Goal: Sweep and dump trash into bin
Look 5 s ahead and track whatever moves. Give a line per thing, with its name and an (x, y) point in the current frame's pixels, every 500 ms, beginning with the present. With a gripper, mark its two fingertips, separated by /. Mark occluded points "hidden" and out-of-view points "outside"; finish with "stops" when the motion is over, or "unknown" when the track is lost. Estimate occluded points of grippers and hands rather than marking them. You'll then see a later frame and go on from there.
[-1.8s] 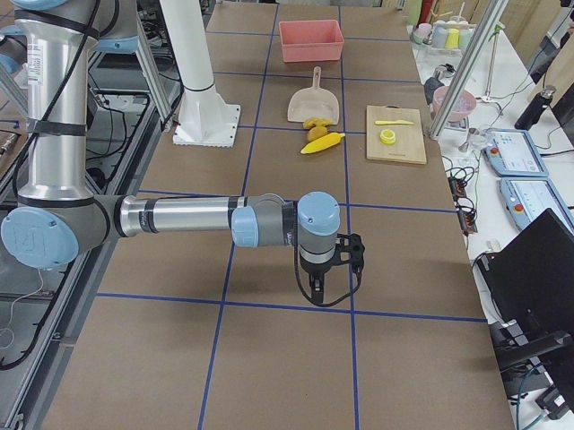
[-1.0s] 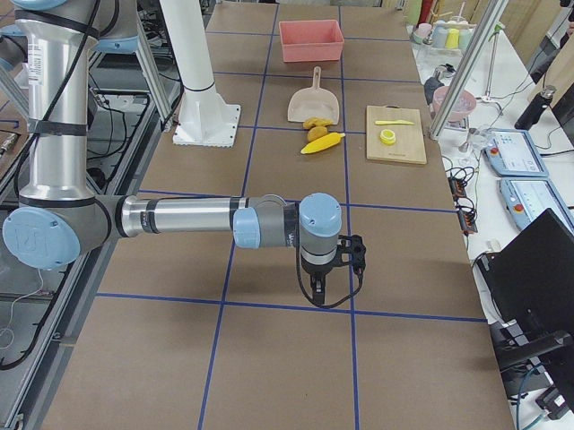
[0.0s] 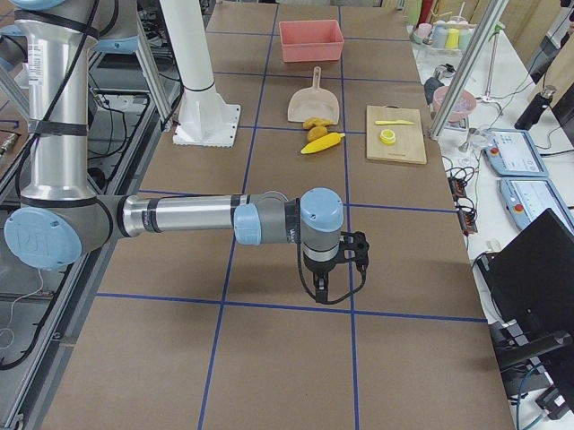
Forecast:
robot's left gripper: outside outside (318, 2)/(311, 8) (322, 22)/(311, 26) (320, 39)/(305, 42) (322, 62)/(303, 63) (322, 69)/(304, 70) (324, 72)/(306, 73) (326, 74)/(308, 74) (326, 75)/(308, 75) (324, 78)/(307, 79)
robot's right gripper: (319, 265)/(321, 297) (332, 256)/(337, 286) (338, 229)/(343, 257) (328, 193)/(324, 218) (307, 191)/(303, 216) (292, 181)/(289, 203) (275, 187)/(273, 208) (261, 189)/(260, 210) (256, 195)/(255, 215) (258, 193)/(255, 213) (255, 192)/(251, 211)

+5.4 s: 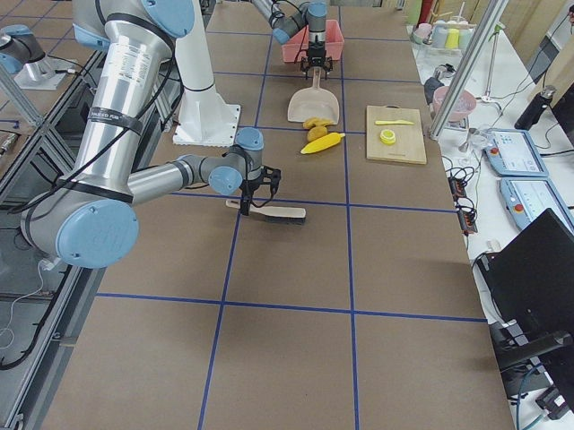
beige hand brush with black bristles: (269, 212) (269, 212) (269, 212) (274, 207) (279, 201) (293, 185) (306, 169) (311, 159) (310, 152) (309, 145) (307, 138)
robot's right gripper: (250, 195)/(246, 214) (249, 199)/(245, 218) (248, 203)/(246, 219) (249, 206)/(249, 212) (258, 202)/(258, 207) (276, 180)/(277, 185) (288, 166)/(289, 170) (296, 159)/(297, 163) (299, 150)/(299, 154) (287, 146)/(288, 150) (284, 140)/(285, 144)

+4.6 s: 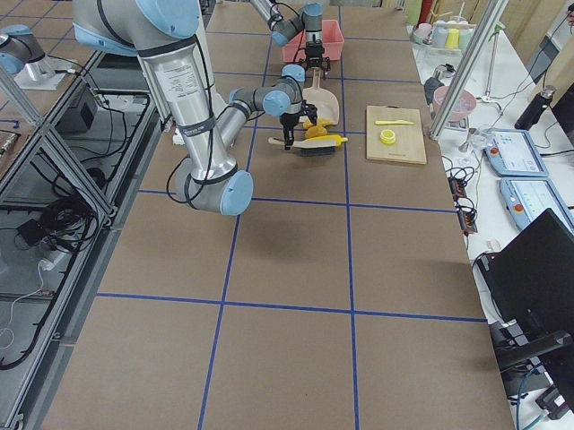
beige hand brush with black bristles: (309, 144) (307, 138) (307, 132) (307, 126) (307, 120) (306, 115) (306, 110) (308, 111) (311, 113) (314, 116) (313, 122)
yellow toy corn cob: (325, 142) (323, 136) (322, 129) (322, 123) (322, 118) (321, 113) stops
brown toy potato: (316, 133) (312, 127) (309, 121) (305, 115) (303, 110) (301, 105) (299, 101) (300, 101) stops
tan toy ginger root: (317, 123) (318, 121) (318, 118) (318, 114) (316, 109) (314, 105) stops
robot's right gripper: (286, 146)/(287, 150) (285, 139)/(285, 143) (288, 133)/(289, 137) (290, 124)/(290, 129) (288, 118)/(287, 122) (287, 110)/(286, 114) (288, 106)/(287, 111) (289, 104)/(288, 108) (295, 110)/(294, 115) (297, 112)/(296, 116) (296, 116)/(295, 121)

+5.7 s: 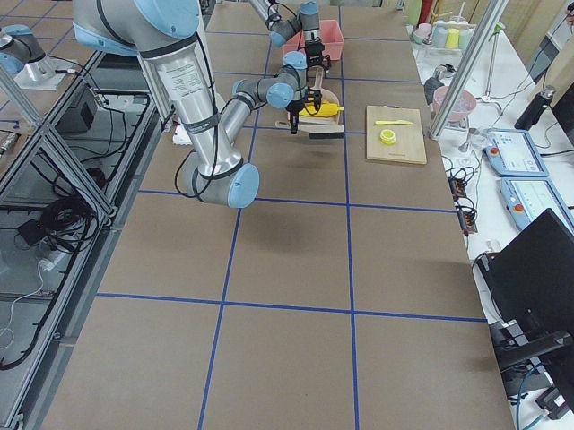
beige hand brush with black bristles: (313, 130) (310, 137) (307, 143) (303, 150) (298, 164) (293, 178) (286, 196) (280, 217) (273, 238) (265, 245) (257, 246)
beige dustpan: (315, 102) (315, 101) (316, 100) (317, 99) (316, 85) (316, 71) (311, 53) (305, 35) (299, 17) (297, 11) (298, 10)
yellow toy corn cob: (322, 110) (323, 110) (323, 109) (324, 108) (322, 94) (321, 79) (316, 61) (311, 41) (306, 22) hidden hidden
brown toy potato: (304, 105) (305, 105) (305, 104) (306, 104) (305, 90) (303, 74) (299, 57) (294, 38) (289, 20) (289, 20) (289, 29)
tan toy ginger root: (316, 102) (316, 102) (316, 101) (316, 100) (315, 86) (313, 71) (309, 53) (303, 35) (298, 16) hidden hidden
robot's left gripper: (323, 81)/(306, 84) (320, 82)/(305, 84) (315, 84)/(309, 85) (315, 83)/(308, 84) (311, 73)/(304, 74) (308, 58)/(302, 59) (305, 32)/(299, 34) (289, 9)/(284, 11) outside/(274, 2) outside outside
robot's right gripper: (294, 129)/(294, 134) (291, 137)/(292, 141) (288, 142)/(289, 146) (282, 151)/(283, 155) (275, 160)/(276, 163) (269, 175)/(270, 178) (268, 197)/(269, 201) (259, 219)/(260, 224) (249, 240)/(250, 246) (242, 244)/(241, 250) (229, 244)/(229, 250)

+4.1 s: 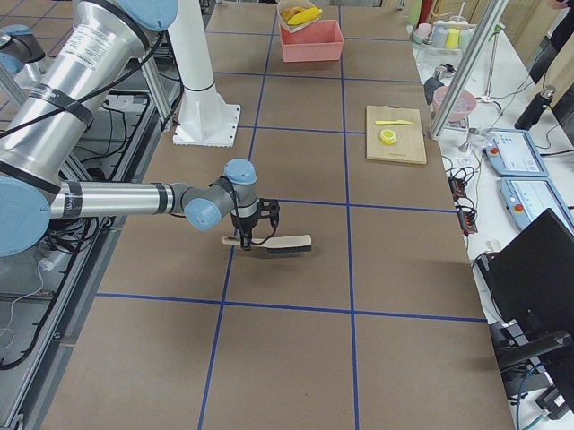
beige hand brush with black bristles: (271, 244) (263, 245) (255, 247) (247, 248) stops
beige dustpan: (297, 12) (297, 11) (298, 10) (299, 9) (304, 9) (309, 8) (306, 28) (299, 55) (293, 81) (299, 89) (301, 94)
brown toy potato: (288, 14) (289, 23) (290, 31) (291, 40) (293, 41) (295, 41) hidden hidden hidden (295, 41) hidden
robot's left gripper: outside/(272, 0) outside outside outside outside outside (295, 8)/(289, 9) (297, 40)/(291, 40) (298, 62)/(292, 62) (306, 70)/(299, 70) (308, 73)/(302, 74)
robot's right gripper: (248, 243)/(248, 249) (238, 243)/(238, 249) (226, 245)/(226, 251) (223, 246)/(223, 252) (224, 247)/(224, 253) (224, 248)/(224, 254) (225, 246)/(224, 253) (225, 242)/(224, 255) (231, 232)/(231, 252) (249, 230)/(250, 253) (286, 239)/(289, 264)

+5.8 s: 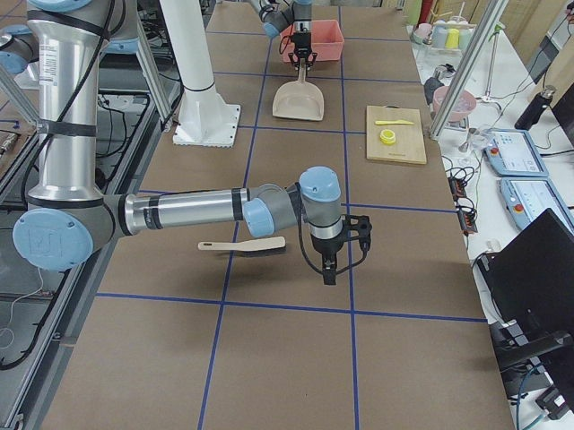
robot's left gripper: (304, 78)/(297, 78) (305, 81)/(298, 81) (305, 82)/(298, 82) (310, 79)/(293, 78) (314, 66)/(295, 67) (320, 39)/(304, 44) (314, 14)/(303, 21) (303, 1)/(299, 7) outside/(304, 2) outside outside/(311, 0)
robot's right gripper: (333, 254)/(333, 282) (341, 254)/(338, 283) (339, 253)/(335, 282) (336, 256)/(329, 285) (337, 254)/(331, 283) (336, 256)/(329, 285) (332, 259)/(325, 288) (324, 258)/(317, 288) stops

